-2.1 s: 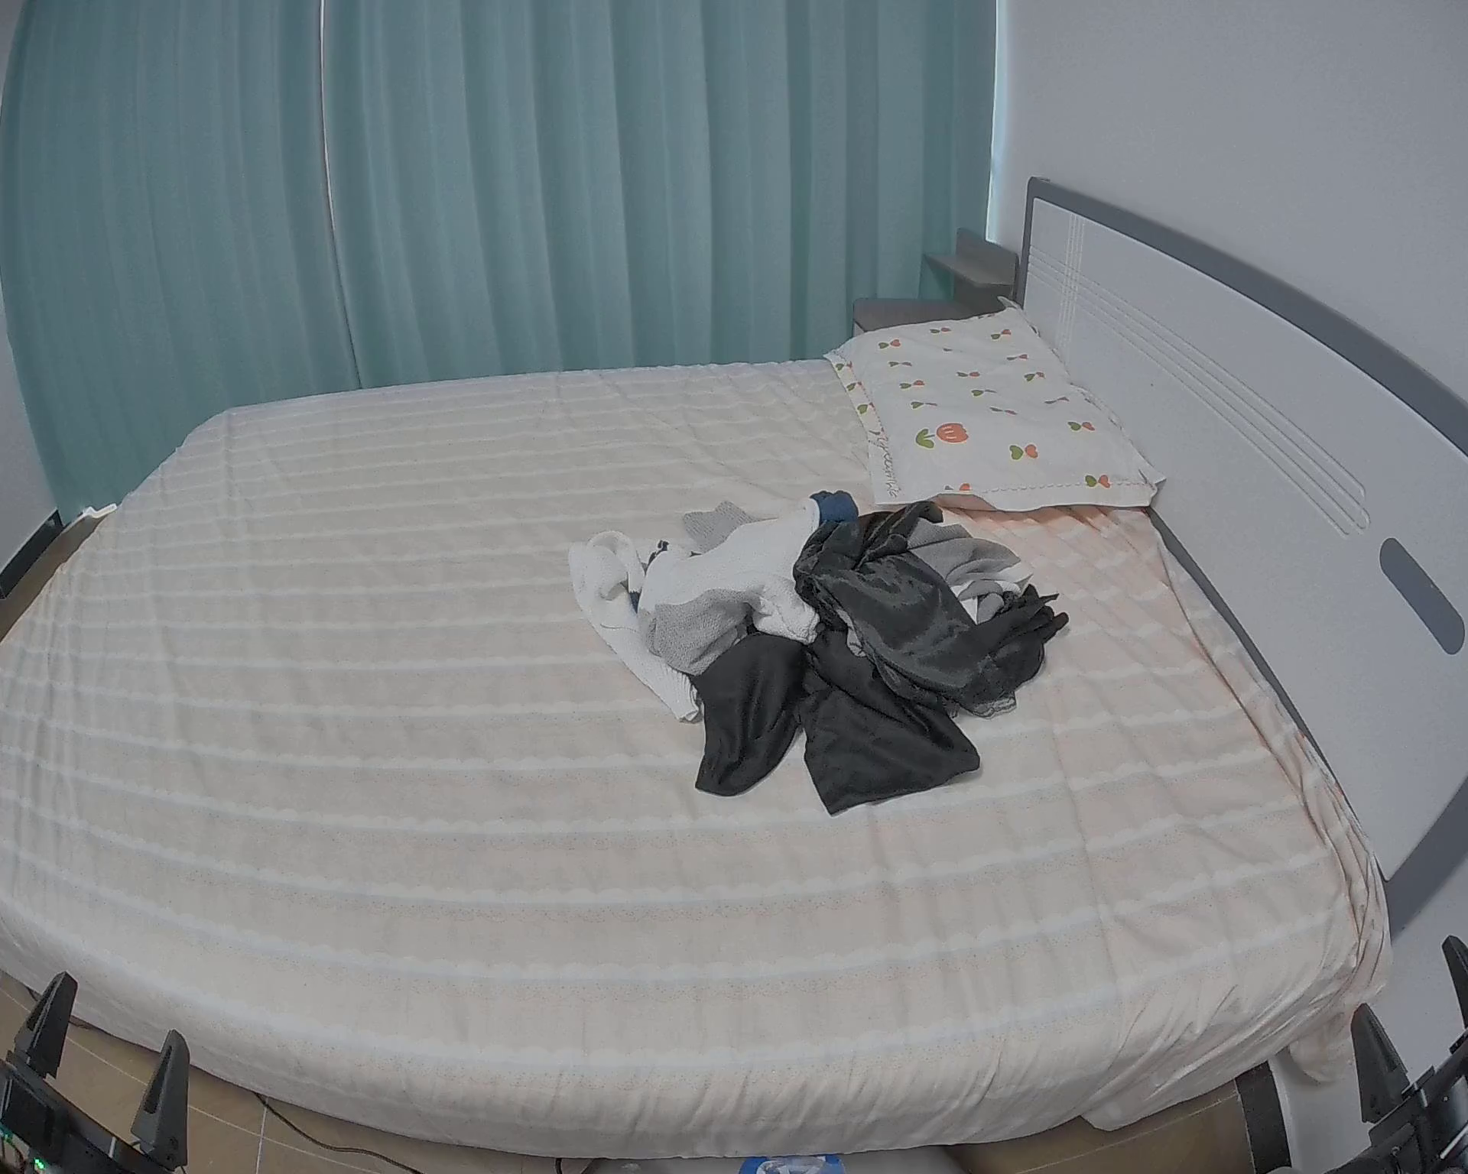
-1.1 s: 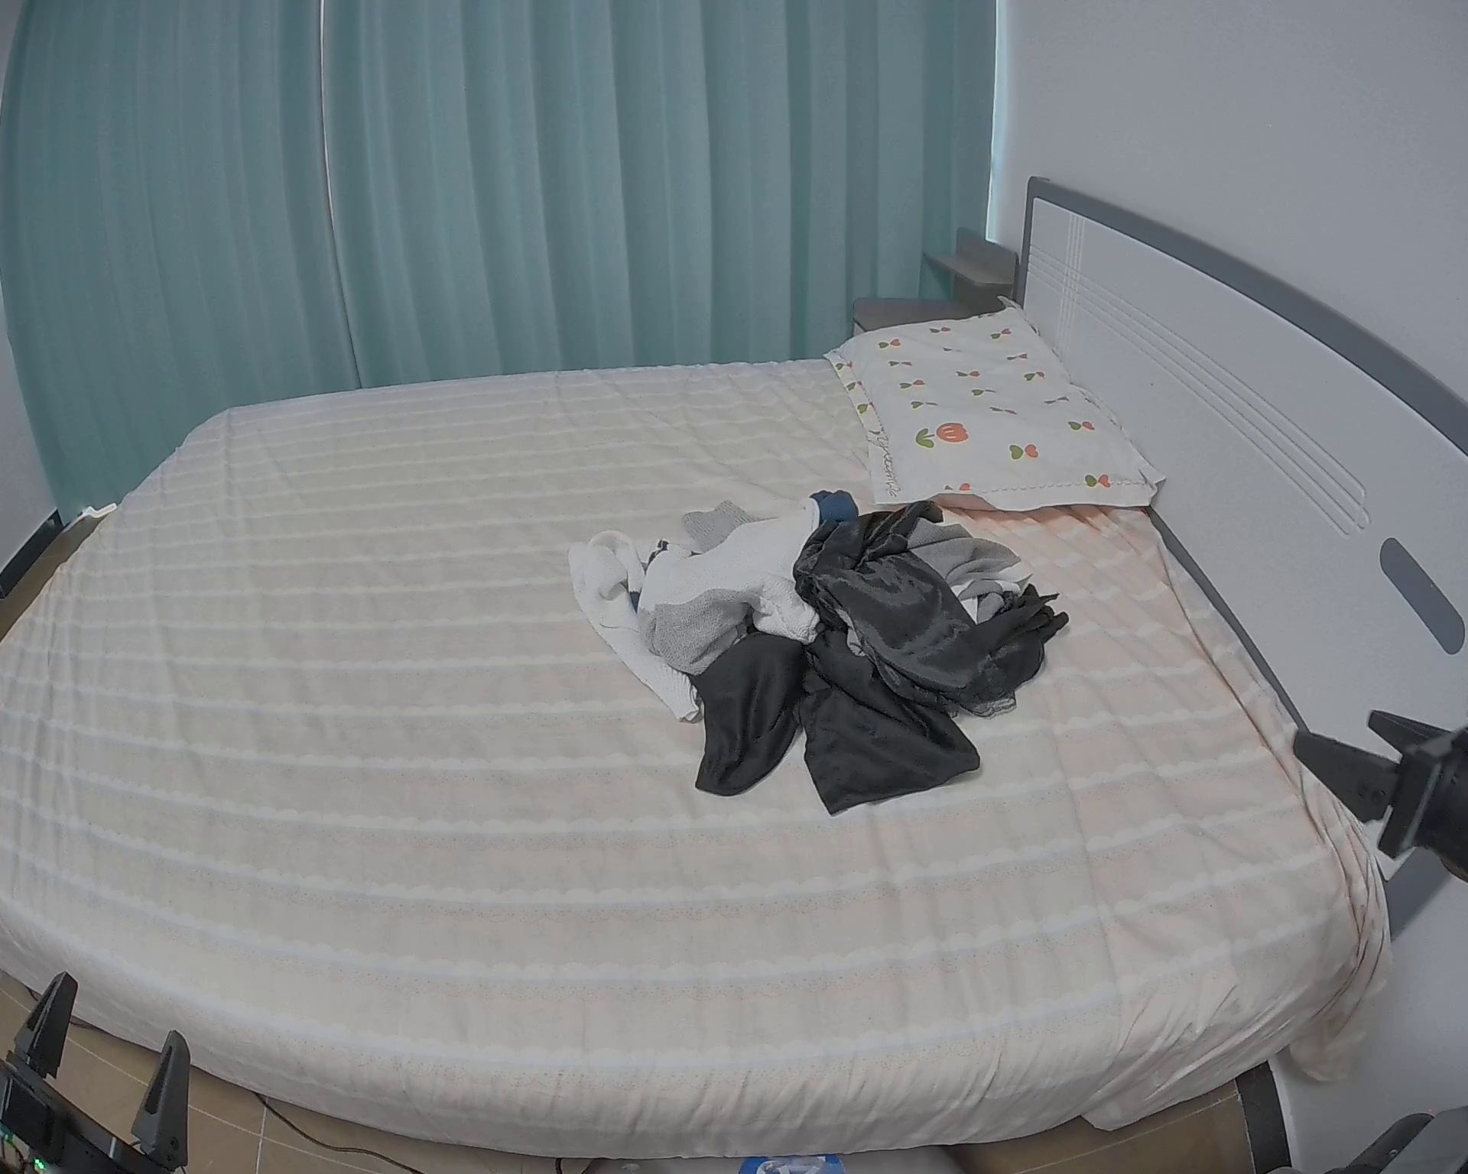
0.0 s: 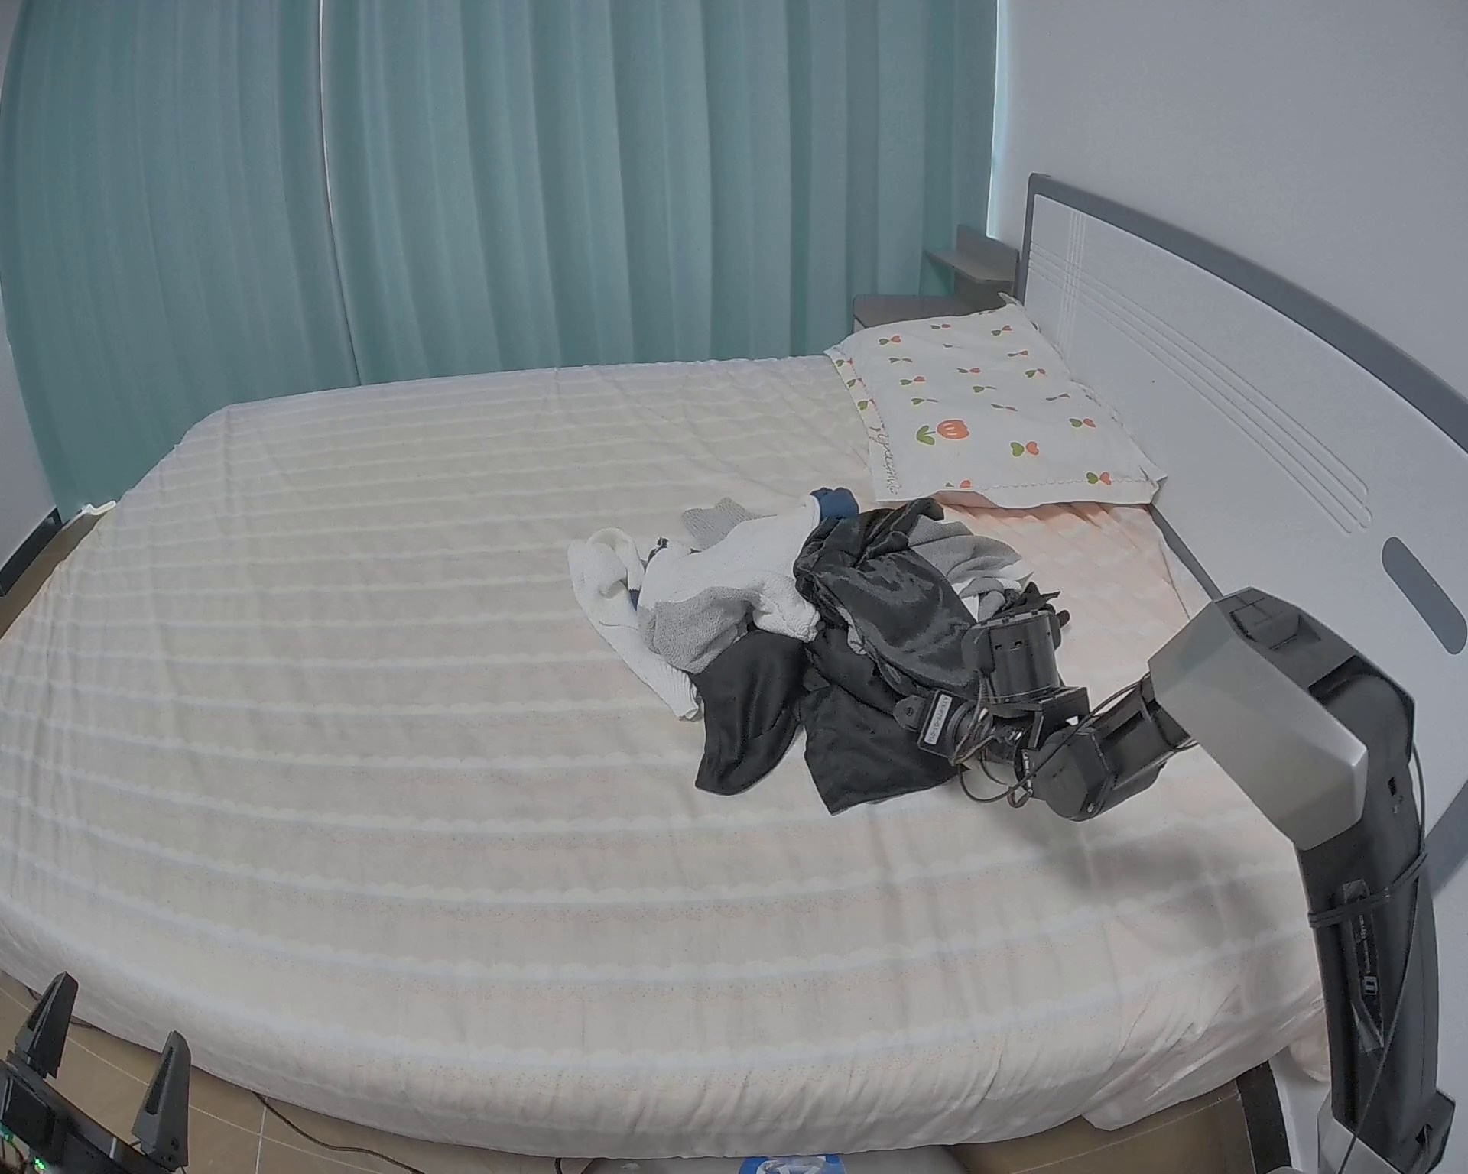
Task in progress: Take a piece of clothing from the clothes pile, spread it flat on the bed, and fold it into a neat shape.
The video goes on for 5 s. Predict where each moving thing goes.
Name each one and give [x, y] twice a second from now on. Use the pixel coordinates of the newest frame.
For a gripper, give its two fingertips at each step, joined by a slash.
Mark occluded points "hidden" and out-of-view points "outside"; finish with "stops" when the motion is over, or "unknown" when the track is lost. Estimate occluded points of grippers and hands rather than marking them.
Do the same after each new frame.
robot's left gripper: [72, 978]/[177, 1036] [72, 978]/[177, 1036] [77, 978]/[183, 1042] [63, 897]/[163, 964] [223, 820]/[325, 832] [467, 787]/[573, 751] [649, 782]/[738, 731] [675, 769]/[759, 720] [683, 777]/[766, 730] [704, 777]/[778, 737] [723, 759]/[728, 755]
robot's right gripper: [906, 702]/[989, 732] [898, 731]/[980, 759] [915, 740]/[922, 743] [917, 742]/[923, 746] [909, 749]/[915, 754] [896, 763]/[901, 767] [890, 767]/[896, 772] [903, 775]/[908, 780] [913, 784]/[918, 788] [910, 786]/[915, 790] [904, 759]/[909, 764]

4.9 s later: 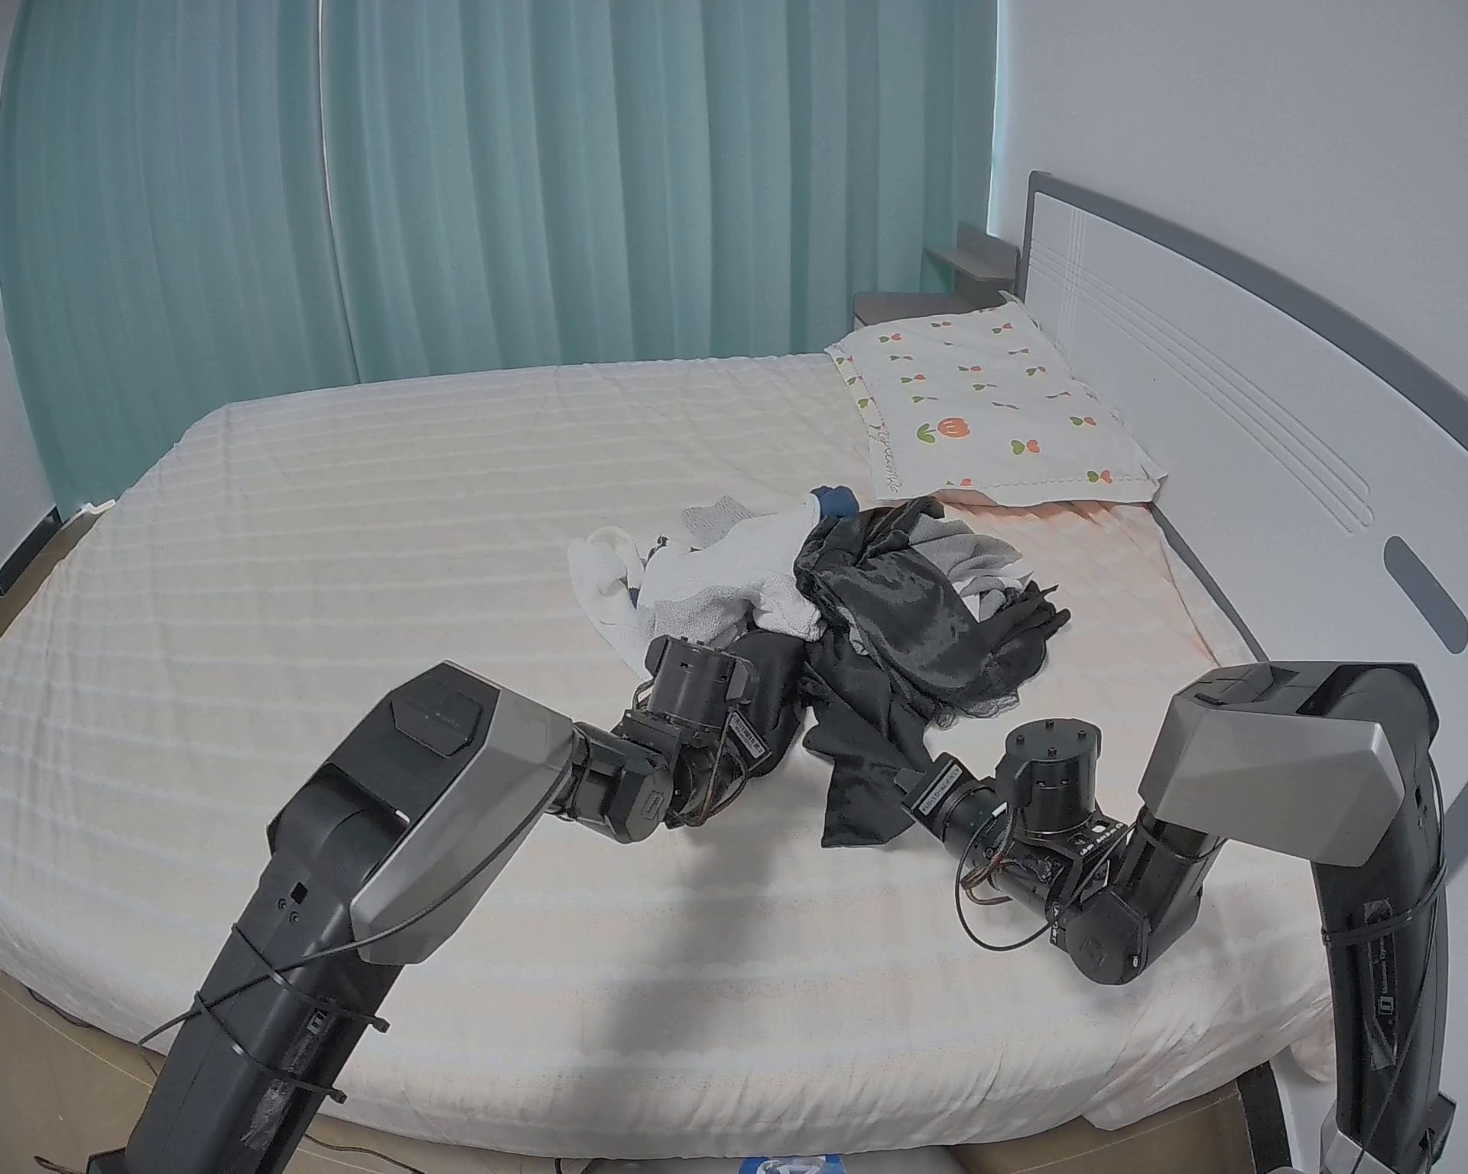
black T-shirt: [819, 727] [820, 714] [817, 724] [777, 812] [764, 814] [784, 813] [808, 810] [845, 806] [871, 812] [890, 824] [899, 833]
robot's left gripper: [728, 760]/[733, 756] [700, 735]/[706, 730] [588, 596]/[592, 589] [615, 693]/[618, 686] [619, 742]/[622, 735] [619, 758]/[622, 751] [620, 762]/[624, 755] [628, 768]/[632, 760] [631, 771]/[634, 764] [634, 776]/[637, 770] [638, 788]/[642, 781]
robot's right gripper: [905, 770]/[910, 775] [917, 695]/[922, 700] [998, 508]/[1002, 514] [918, 692]/[922, 697] [907, 727]/[911, 733] [906, 730]/[910, 735] [895, 736]/[899, 741] stops

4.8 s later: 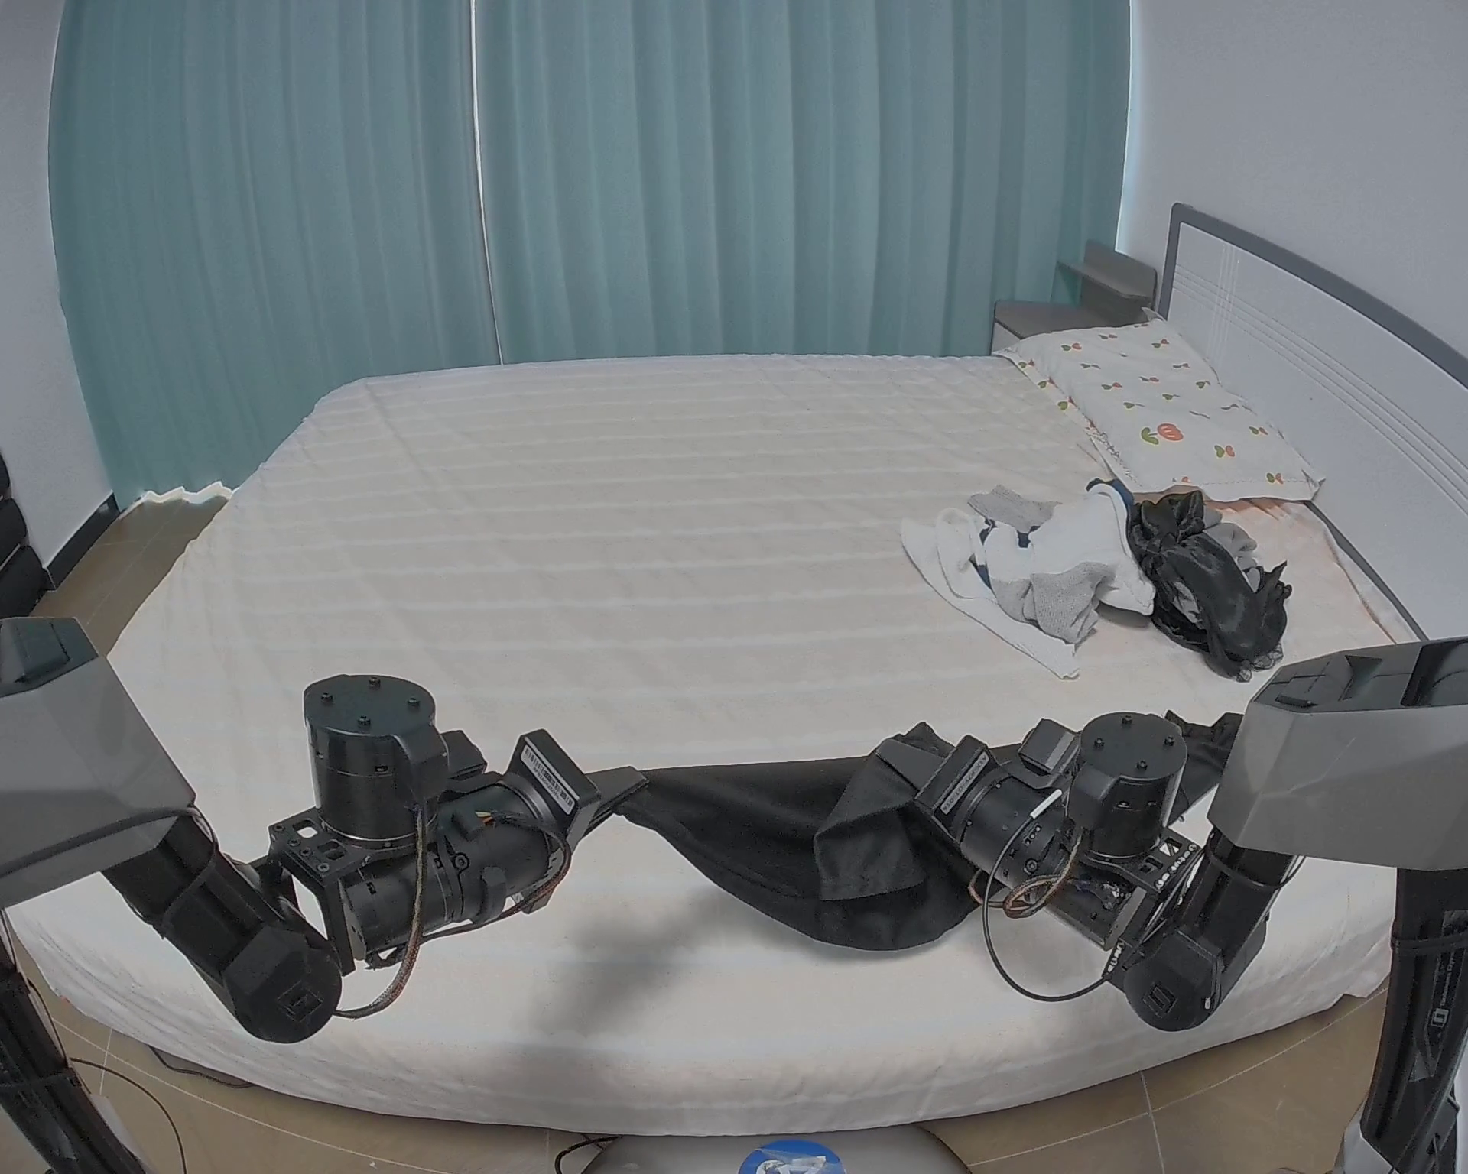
black T-shirt: [899, 832] [899, 835] [899, 837] [899, 839] [848, 834] [852, 707] [843, 631] [805, 686] [807, 768] [802, 806] [802, 811]
robot's left gripper: [636, 783]/[639, 777] [639, 791]/[643, 785] [639, 797]/[643, 790] [646, 804]/[650, 797] [575, 773]/[579, 765] [416, 459]/[418, 446] [411, 342]/[414, 331] [517, 489]/[520, 481] [569, 578]/[574, 567] [548, 649]/[595, 561] [527, 747]/[577, 660]
robot's right gripper: [889, 741]/[894, 746] [889, 741]/[893, 746] [887, 745]/[892, 750] [908, 741]/[912, 746] [1023, 698]/[1027, 704] [1221, 228]/[1221, 241] [1133, 76]/[1137, 87] [1036, 328]/[1041, 335] [1015, 471]/[1020, 476] [1000, 525]/[1061, 581] [1038, 584]/[1097, 637]

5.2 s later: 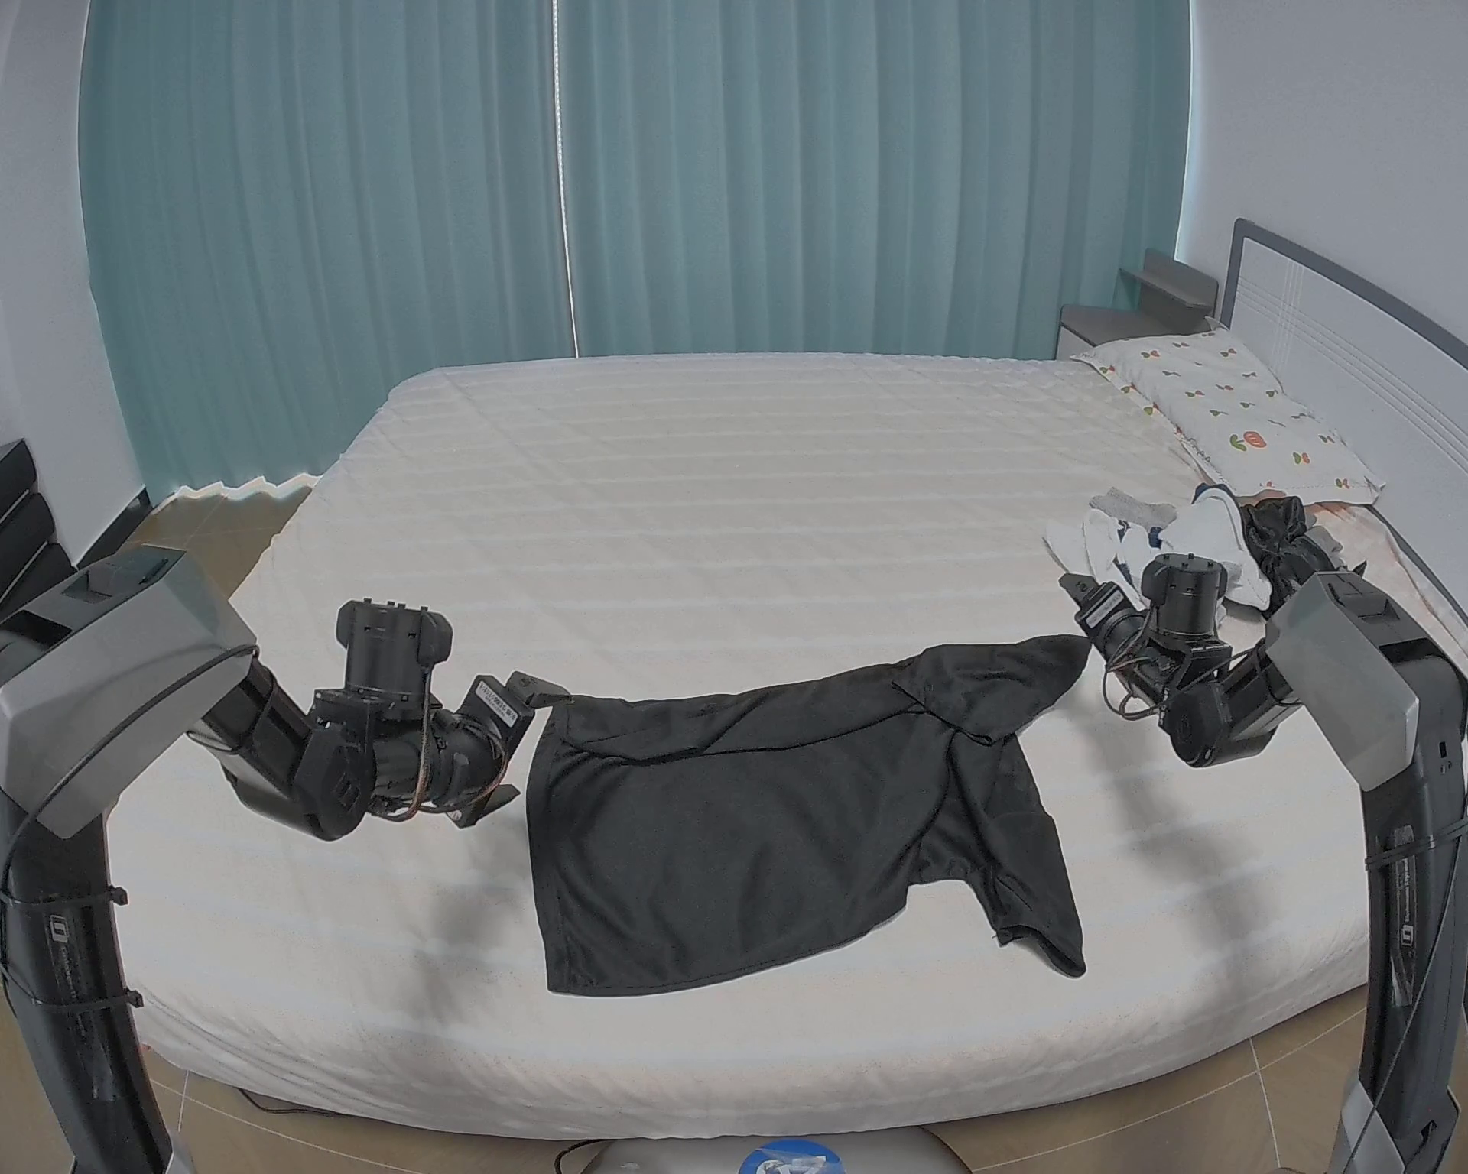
black T-shirt: [803, 809] [803, 809] [803, 809] [802, 797] [801, 780] [801, 777] [806, 773] [821, 764] [803, 759] [798, 759] [814, 780]
robot's left gripper: [517, 787]/[568, 699] [506, 847]/[557, 759] [529, 938]/[609, 877] [536, 957]/[620, 900] [540, 938]/[628, 887] [549, 926]/[640, 880] [588, 913]/[606, 906] [505, 849]/[510, 845] [427, 791]/[430, 787] [424, 795]/[427, 790] [443, 828]/[446, 824]
robot's right gripper: [1070, 576]/[1115, 641] [1082, 655]/[1119, 725] [1019, 818]/[1078, 863] [1020, 828]/[1079, 872] [1017, 821]/[1075, 865] [1010, 822]/[1069, 865] [1011, 822]/[1070, 865] [1044, 797]/[1096, 845] [1006, 776]/[1059, 825] [1000, 791]/[1026, 807] [1105, 835]/[1108, 837]

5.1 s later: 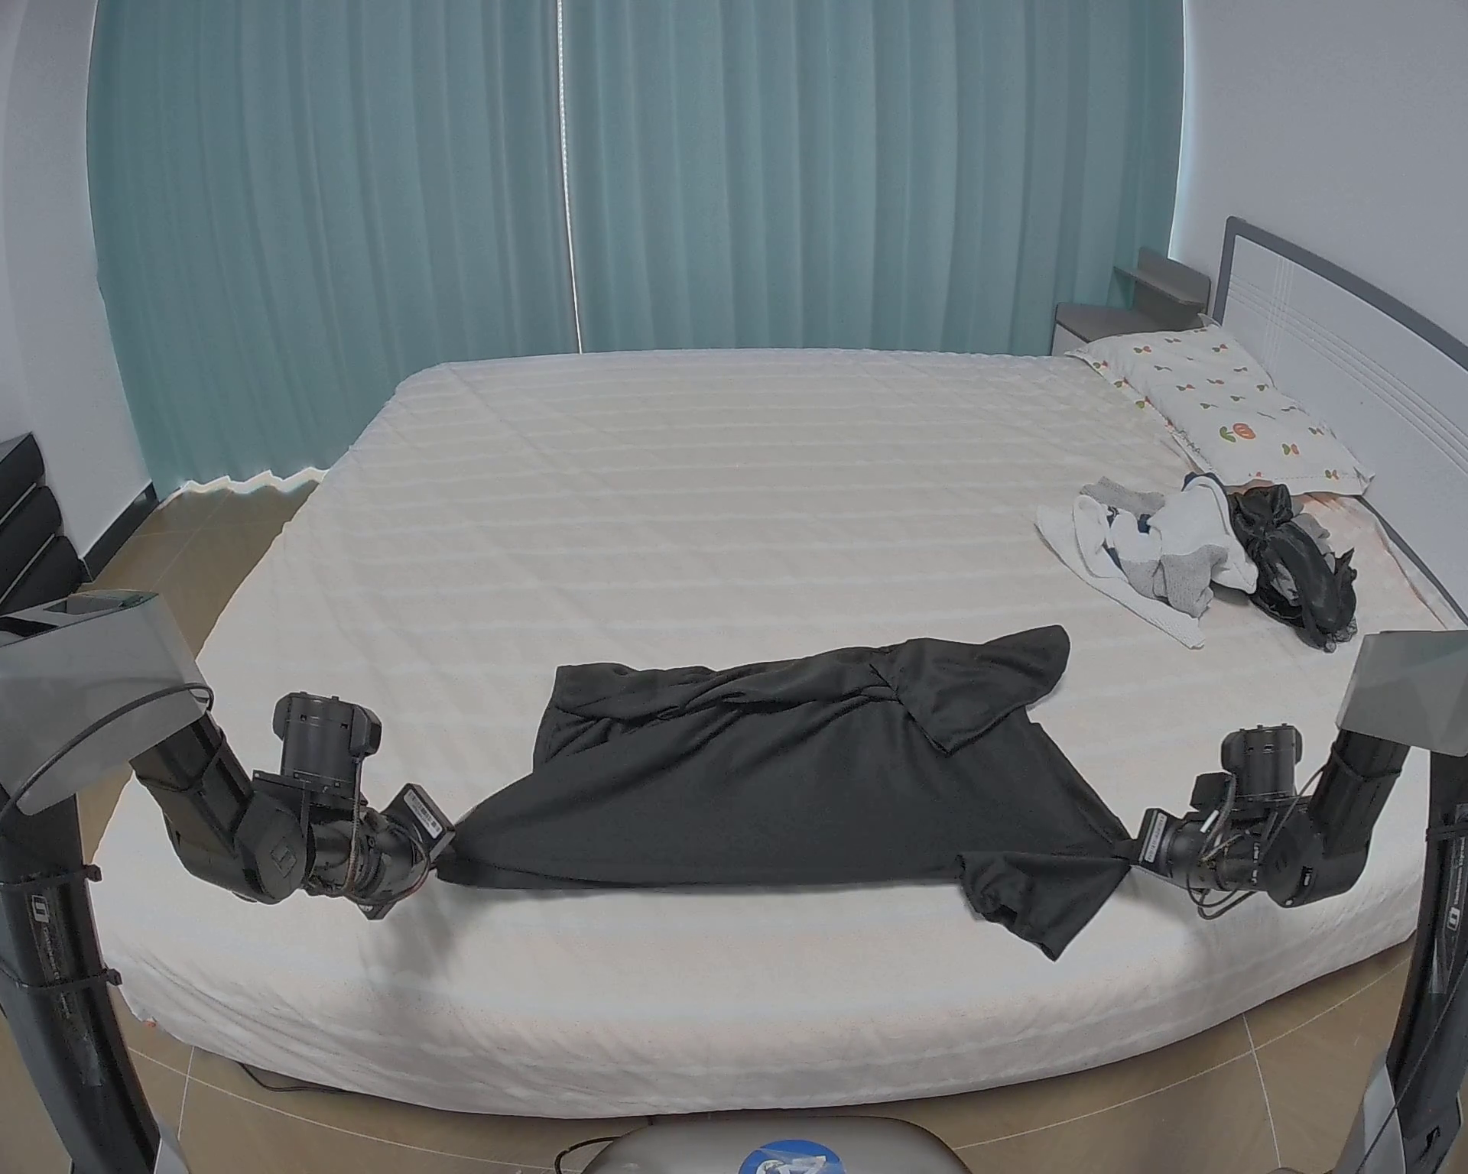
black T-shirt: [817, 784] [826, 837] [821, 843] [817, 846] [817, 846] [817, 846] [817, 846] [826, 837] stops
robot's left gripper: [445, 854]/[448, 850] [464, 946]/[469, 943] [431, 967]/[514, 928] [458, 877]/[524, 802] stops
robot's right gripper: [1125, 843]/[1128, 844] [1176, 906]/[1179, 907] [1146, 861]/[1205, 878] [1053, 703]/[1108, 768] [981, 706]/[1042, 765] [992, 725]/[1052, 783] [1023, 732]/[1026, 735] [1014, 608]/[1017, 612] [995, 555]/[1007, 568] [1027, 514]/[1075, 570] [1029, 558]/[1080, 614]

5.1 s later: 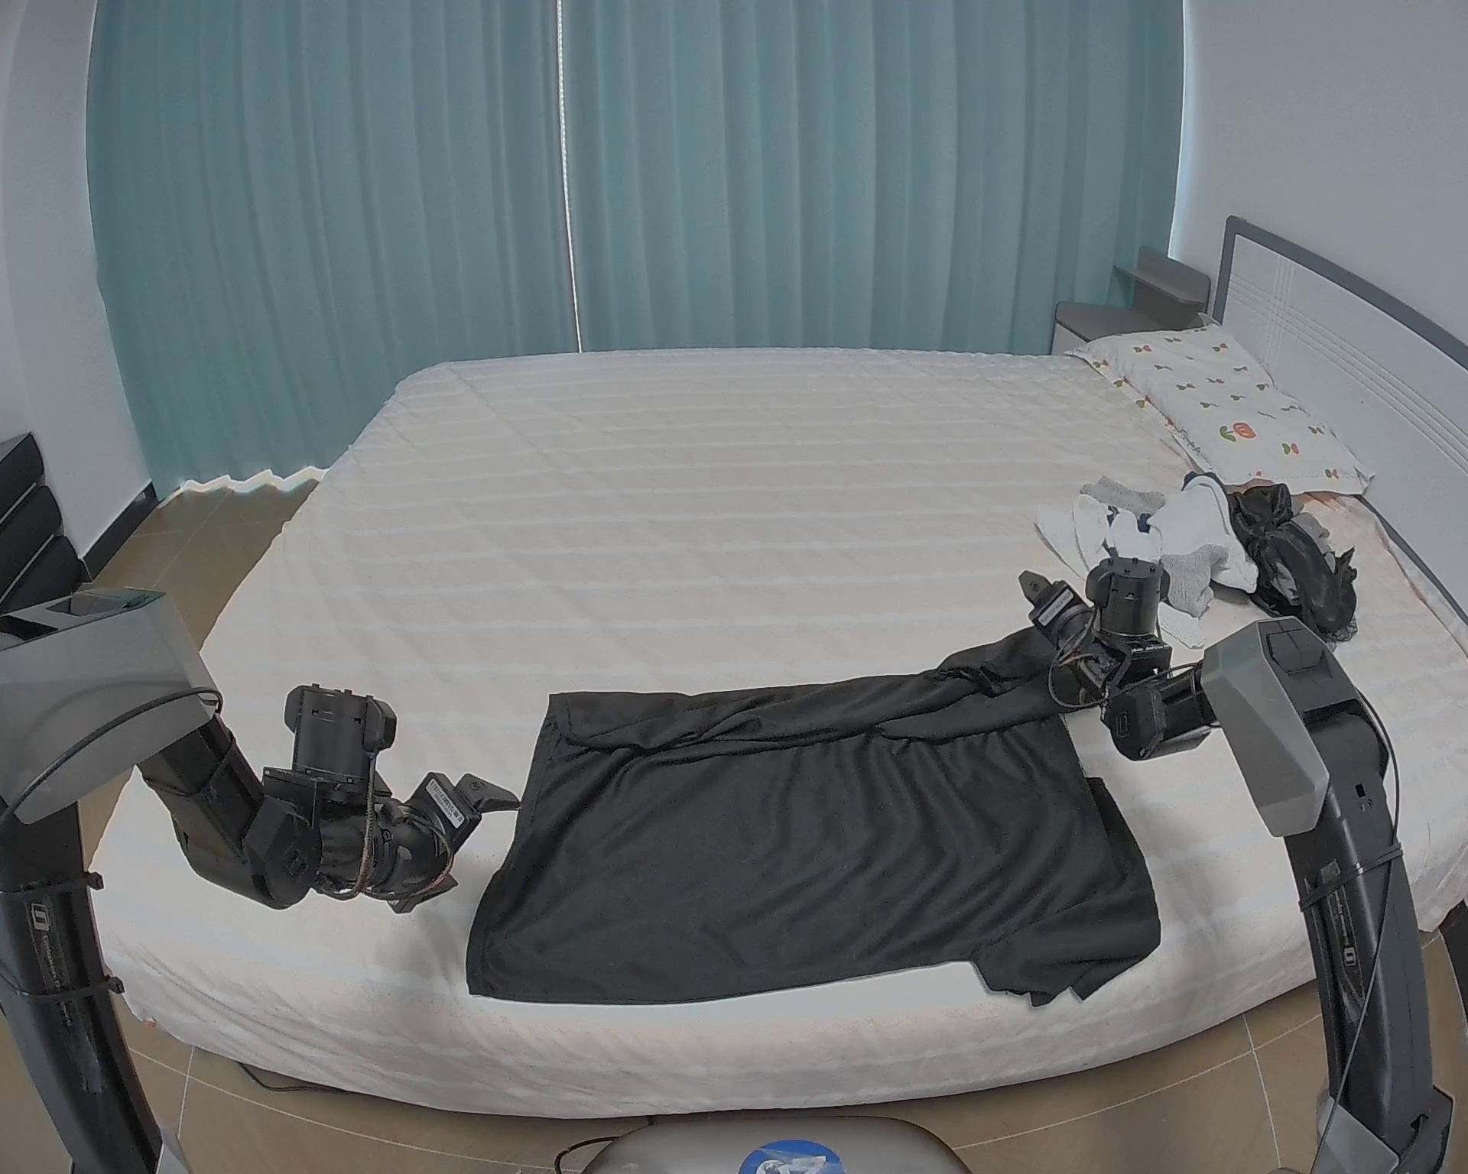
black T-shirt: [826, 835] [826, 835] [826, 807] [804, 804] [783, 804] [761, 808] [743, 819] [741, 853] stops
robot's left gripper: [456, 878]/[517, 803] [456, 878]/[517, 803] [457, 881]/[517, 806] [456, 879]/[517, 804] [456, 875]/[516, 799] [449, 863]/[509, 786] [445, 863]/[506, 788] [438, 854]/[497, 777] [437, 797]/[492, 720] [469, 764]/[525, 692] [486, 773]/[547, 709]
robot's right gripper: [1029, 574]/[1081, 629] [1041, 693]/[1096, 751] [1025, 725]/[1062, 798] [1024, 740]/[1059, 812] [1027, 741]/[1061, 813] [1026, 752]/[1064, 820] [1023, 762]/[1062, 828] [1022, 763]/[1061, 830] stops

